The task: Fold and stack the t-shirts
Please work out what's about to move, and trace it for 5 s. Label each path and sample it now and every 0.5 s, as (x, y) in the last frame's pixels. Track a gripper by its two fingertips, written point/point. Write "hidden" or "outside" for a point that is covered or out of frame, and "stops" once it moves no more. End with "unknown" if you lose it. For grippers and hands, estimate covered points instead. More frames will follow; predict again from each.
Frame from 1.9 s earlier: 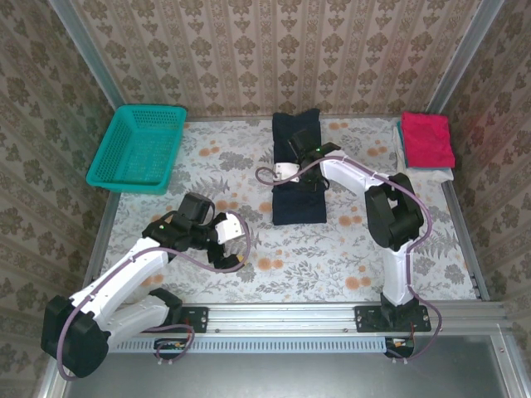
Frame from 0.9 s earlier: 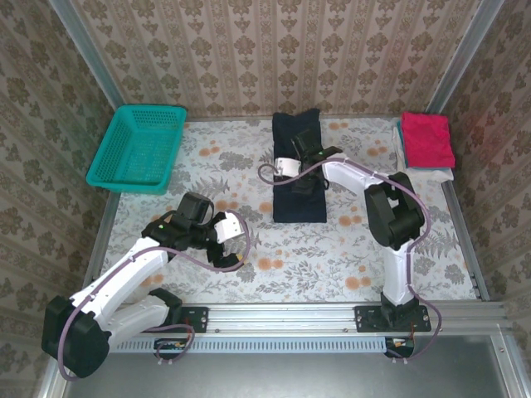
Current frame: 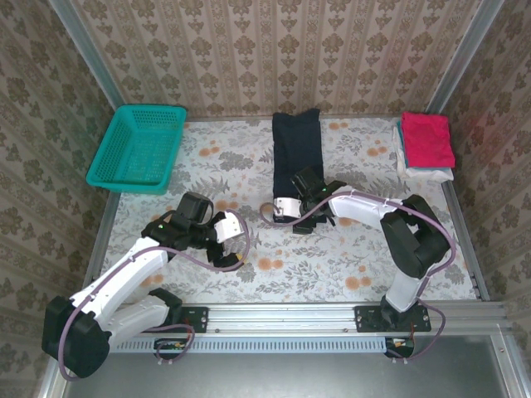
navy t-shirt: (298, 167) (299, 172) (301, 176) (302, 188) (304, 200) (304, 199) (304, 198) (304, 198) (302, 197) (301, 193) (301, 190)
robot's left gripper: (237, 230)/(245, 259) (238, 230)/(245, 259) (238, 229)/(245, 258) (235, 202)/(256, 217) (254, 191)/(270, 186) (273, 182)/(279, 178) (279, 180)/(279, 180) (278, 191)/(278, 191) stops
robot's right gripper: (295, 227)/(296, 210) (298, 228)/(298, 217) (299, 220)/(299, 219) (301, 245)/(301, 244) (307, 249)/(307, 248) (308, 248)/(308, 247) (308, 243)/(308, 242) (306, 234)/(306, 233) (300, 195)/(300, 194) (298, 172)/(298, 171) (298, 166)/(298, 165)

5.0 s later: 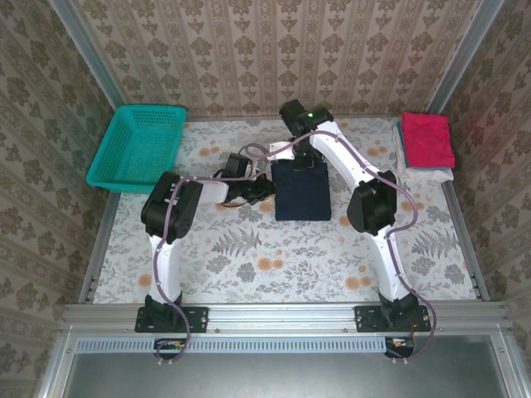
navy t-shirt: (301, 190) (300, 187) (299, 185) (297, 184) (296, 183) (296, 183) (295, 183) (294, 183) (293, 183) (292, 183) (303, 178)
robot's left gripper: (276, 194)/(276, 194) (276, 194)/(276, 194) (275, 194)/(276, 194) (275, 195)/(275, 194) (258, 202)/(263, 198) (266, 177)/(281, 167) (274, 177)/(274, 177) (267, 184)/(274, 180) (270, 183)/(271, 183) (269, 184)/(273, 182) (255, 183)/(276, 173)
robot's right gripper: (298, 166)/(298, 165) (295, 161)/(295, 160) (293, 158)/(293, 157) (287, 168)/(289, 148) (298, 143)/(318, 126) (313, 151)/(329, 154) (311, 156)/(312, 156) (302, 165)/(320, 167) (296, 176)/(309, 176) (297, 178)/(298, 178) (306, 175)/(308, 175)

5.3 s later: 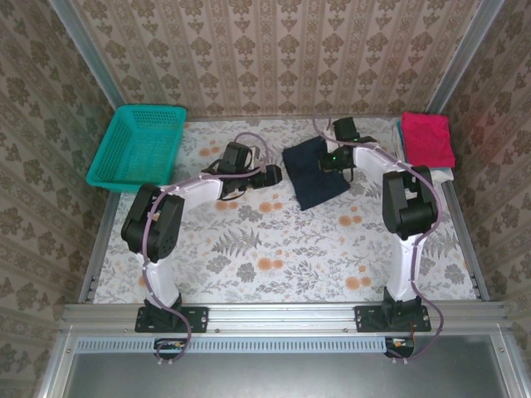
navy t-shirt: (314, 172) (348, 158) (385, 148) (403, 133) (414, 127) (416, 133) (414, 134) (413, 134) (408, 139) (404, 145) (403, 145)
folded red t-shirt: (427, 140) (427, 140) (427, 140) (427, 140) (427, 140) (427, 140) (426, 141) (425, 142) (421, 144) (416, 146) (415, 146)
robot's left gripper: (257, 181)/(279, 176) (275, 171)/(296, 177) (291, 170)/(308, 183) (291, 172)/(307, 185) (291, 172)/(308, 186) (293, 172)/(309, 185) stops
robot's right gripper: (324, 165)/(326, 165) (354, 147)/(356, 147) (387, 138)/(389, 138) (406, 121)/(408, 121) (420, 117)/(422, 117) (432, 126)/(434, 125) (428, 137)/(452, 130) (426, 136)/(451, 131) (412, 142)/(434, 140) (397, 148)/(418, 149) (405, 146)/(433, 150)

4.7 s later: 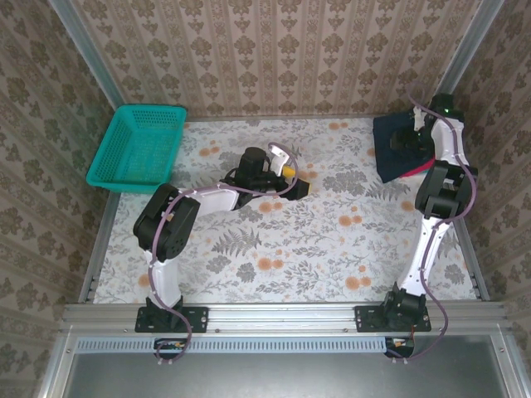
navy t-shirt: (403, 146) (403, 144) (392, 147) (382, 149) (381, 149) (381, 149) (379, 149) (373, 149) (369, 140) (396, 130) (406, 136)
folded red t-shirt: (416, 147) (415, 146) (403, 150) (394, 154) stops
folded teal t-shirt: (416, 149) (416, 149) (406, 153) (398, 156) stops
folded white t-shirt: (416, 158) (416, 158) (407, 162) (400, 165) stops
robot's right gripper: (395, 147)/(419, 149) (406, 149)/(433, 154) (392, 155)/(414, 161) (379, 157)/(404, 164) (388, 139)/(411, 147) (381, 145)/(402, 152) (383, 141)/(392, 144) (378, 142)/(381, 143) (369, 135)/(371, 135) (407, 118)/(409, 118) (413, 131)/(415, 132)

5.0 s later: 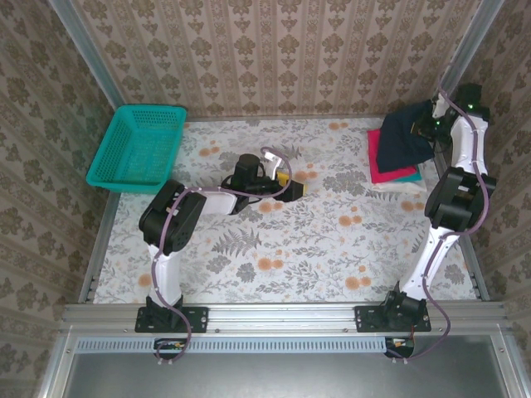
navy t-shirt: (406, 136) (388, 124) (396, 133) (403, 142) (407, 143) stops
robot's left gripper: (292, 180)/(306, 188) (292, 179)/(306, 187) (293, 178)/(306, 186) (293, 179)/(307, 187) (294, 180)/(307, 187) (295, 181)/(308, 188) (294, 179)/(307, 186) (294, 178)/(307, 185) (291, 179)/(304, 185) (275, 180)/(291, 185) (229, 158)/(254, 169)
robot's right gripper: (413, 132)/(415, 132) (393, 114)/(395, 115) (400, 124)/(402, 124) (415, 140)/(417, 141) (410, 148)/(432, 156) (382, 132)/(408, 132) (384, 140)/(394, 139) (390, 134)/(391, 134) (377, 144)/(383, 143) (370, 141)/(401, 139) (365, 173)/(393, 178)

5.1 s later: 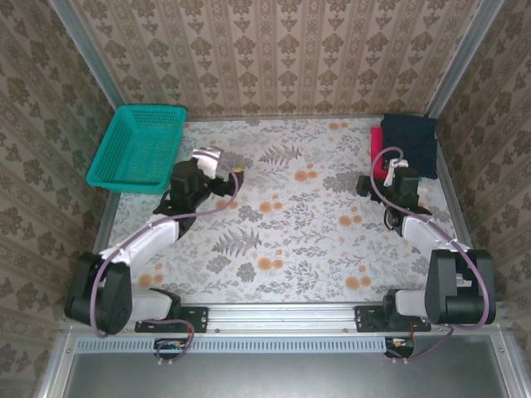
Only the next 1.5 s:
robot's left gripper: (212, 160)/(240, 170) (160, 192)/(189, 193) (163, 190)/(191, 191) (162, 188)/(191, 189)

